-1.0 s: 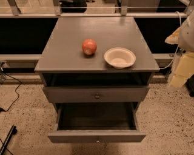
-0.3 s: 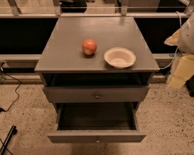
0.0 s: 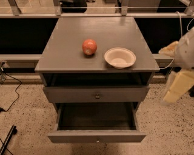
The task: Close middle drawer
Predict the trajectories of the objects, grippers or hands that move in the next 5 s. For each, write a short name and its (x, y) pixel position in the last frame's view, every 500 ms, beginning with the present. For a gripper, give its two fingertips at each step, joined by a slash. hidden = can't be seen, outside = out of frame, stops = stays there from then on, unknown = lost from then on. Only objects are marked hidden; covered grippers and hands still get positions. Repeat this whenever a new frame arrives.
robot gripper: (159, 52)/(164, 103) (155, 70)/(157, 125) (156, 75)/(156, 131) (154, 94)/(148, 143) (150, 105)/(143, 152) (144, 107)/(139, 153) (135, 110)/(130, 151) (125, 123)/(123, 145) (121, 135)/(120, 138) (121, 136)/(120, 138) (121, 138)/(120, 140)

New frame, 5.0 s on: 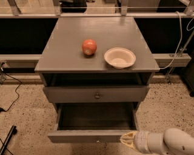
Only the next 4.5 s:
gray middle drawer: (97, 123) (97, 123) (97, 123) (97, 122) (97, 122) (97, 118) (97, 114) (97, 110) (97, 107) (97, 107)
robot gripper: (121, 138)/(120, 140) (120, 141)/(119, 143) (119, 143)/(119, 144) (117, 141)/(117, 142) (115, 139)/(115, 140) (113, 131)/(112, 132) (110, 125)/(110, 127) (110, 120)/(109, 121) (109, 114)/(109, 116) (110, 116)/(110, 117)

